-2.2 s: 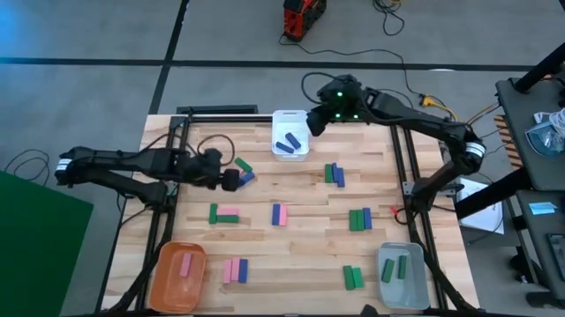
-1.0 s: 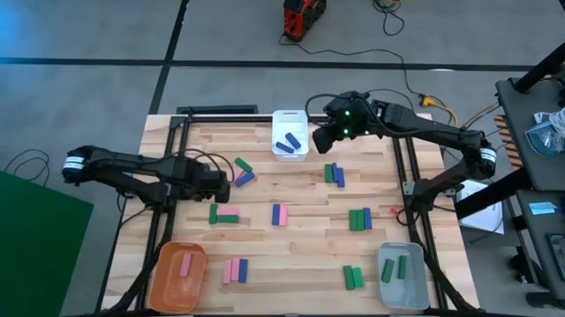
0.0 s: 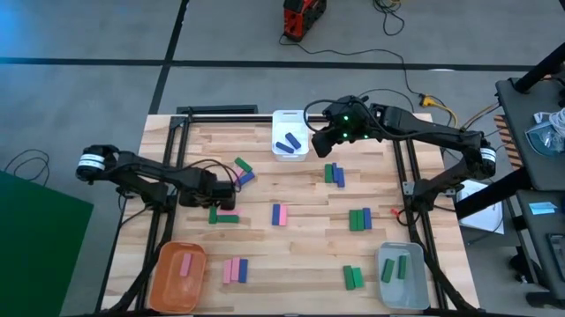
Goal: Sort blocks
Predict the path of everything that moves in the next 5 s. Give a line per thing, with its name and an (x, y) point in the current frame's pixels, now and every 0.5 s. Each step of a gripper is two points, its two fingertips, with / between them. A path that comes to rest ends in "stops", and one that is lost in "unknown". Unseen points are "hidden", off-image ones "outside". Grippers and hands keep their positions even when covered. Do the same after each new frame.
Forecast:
green block: (213, 213) (213, 213) (213, 213) (211, 214) (216, 212) hidden (272, 135) (275, 134) (279, 132) (281, 131) (288, 133)
left gripper: (207, 205)/(219, 207) (207, 207)/(219, 208) (207, 208)/(219, 210) (208, 208)/(216, 210) (214, 206)/(221, 207) (236, 169)/(240, 175) (269, 128)/(269, 136) (279, 120)/(278, 129) (282, 119)/(281, 130) stops
right gripper: (322, 138)/(325, 151) (322, 139)/(325, 151) (322, 139)/(325, 151) (322, 139)/(325, 151) (321, 140)/(323, 153) (317, 140)/(319, 155) (296, 145)/(302, 154) (287, 138)/(286, 151) (283, 130)/(277, 146) (282, 127)/(276, 142) (288, 130)/(283, 140)

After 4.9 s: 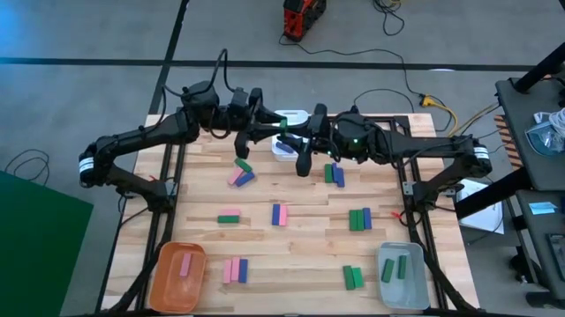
green block: (283, 130) (316, 158) (344, 188) hidden hidden hidden hidden (392, 262) stops
left gripper: (287, 118)/(285, 130) (284, 120)/(283, 132) (282, 124)/(281, 135) (280, 125)/(280, 136) (280, 127)/(279, 138) (279, 129)/(279, 140) (277, 133)/(277, 143) (276, 138)/(276, 147) (272, 148)/(271, 157) (266, 159)/(265, 170) (261, 165)/(261, 179)
right gripper: (283, 129)/(277, 138) (315, 154)/(314, 164) (361, 211)/(365, 218) (390, 257)/(397, 258) (392, 263)/(401, 260) (385, 257)/(394, 254) (361, 223)/(365, 225) (338, 190)/(336, 196) (317, 169)/(314, 175) (305, 160)/(303, 163) (300, 155)/(299, 158)

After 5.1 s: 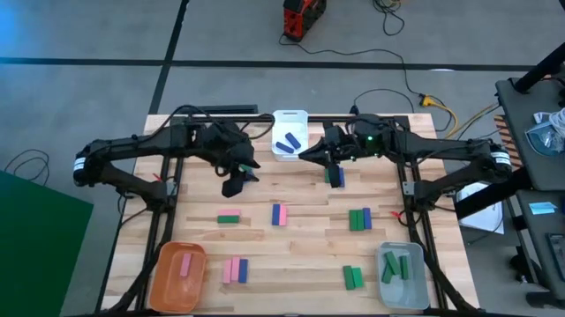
left gripper: (260, 166)/(260, 180) (264, 174)/(263, 187) (268, 181)/(267, 194) (273, 188)/(271, 203) (273, 194)/(272, 212) (273, 200)/(272, 220) (274, 202)/(272, 224) stops

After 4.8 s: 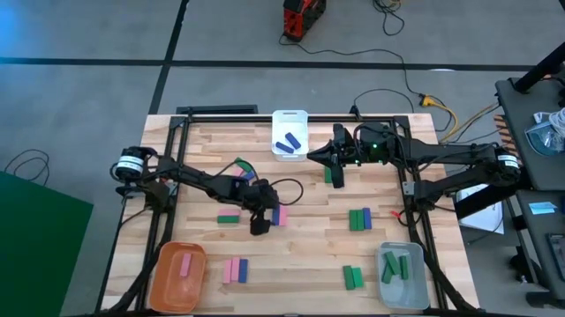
blue block: (275, 215) (275, 215) (291, 237) (302, 253) (303, 254) (303, 254) (303, 254) (302, 244) (300, 195) (298, 146) (296, 125)
left gripper: (275, 203)/(274, 225) (275, 203)/(274, 225) (278, 207)/(276, 226) (278, 203)/(276, 223) (273, 182)/(275, 206) (264, 156)/(272, 180) (254, 138)/(265, 162) stops
right gripper: (307, 154)/(307, 157) (308, 157)/(308, 159) (308, 158)/(308, 160) (313, 173)/(313, 176) (314, 202)/(315, 208) (308, 229)/(312, 240) (299, 243)/(306, 256) (300, 238)/(306, 248) (301, 191)/(304, 199) (303, 143)/(302, 151) (302, 123)/(299, 131)

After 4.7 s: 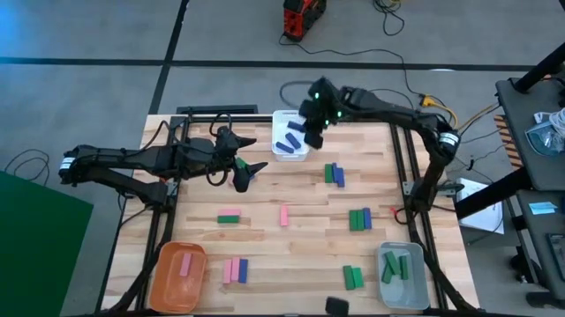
left gripper: (257, 140)/(268, 163) (256, 139)/(268, 161) (254, 138)/(268, 158) (253, 137)/(267, 157) (253, 137)/(267, 157) (253, 137)/(267, 156) (251, 139)/(266, 154) (242, 141)/(260, 151) (235, 155)/(249, 161) (230, 164)/(242, 169) (229, 165)/(241, 173)
right gripper: (304, 124)/(301, 132) (300, 122)/(298, 130) (299, 121)/(296, 129) (300, 122)/(297, 130) (300, 124)/(297, 132) (298, 125)/(295, 136) (302, 119)/(299, 133) (319, 105)/(321, 119) (315, 111)/(320, 125) (312, 116)/(320, 129) (312, 118)/(320, 130)

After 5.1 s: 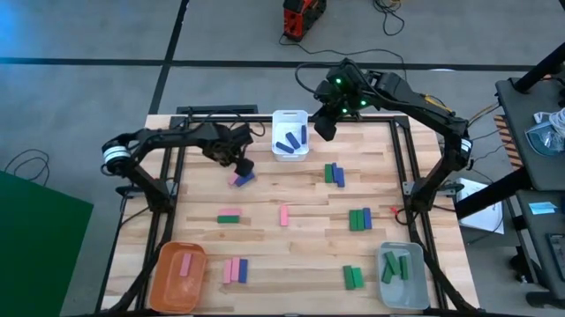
pink block: (235, 176) (235, 176) (235, 176) (235, 176) (234, 177) (234, 177) (233, 176) (230, 174) (216, 200) hidden hidden
left gripper: (229, 166)/(241, 173) (229, 168)/(242, 176) (230, 170)/(241, 177) (230, 171)/(241, 178) (230, 172)/(240, 178) (231, 172)/(239, 179) (231, 172)/(239, 178) (228, 169)/(235, 175) (213, 194)/(221, 200) (179, 249)/(187, 252) (170, 271)/(178, 272)

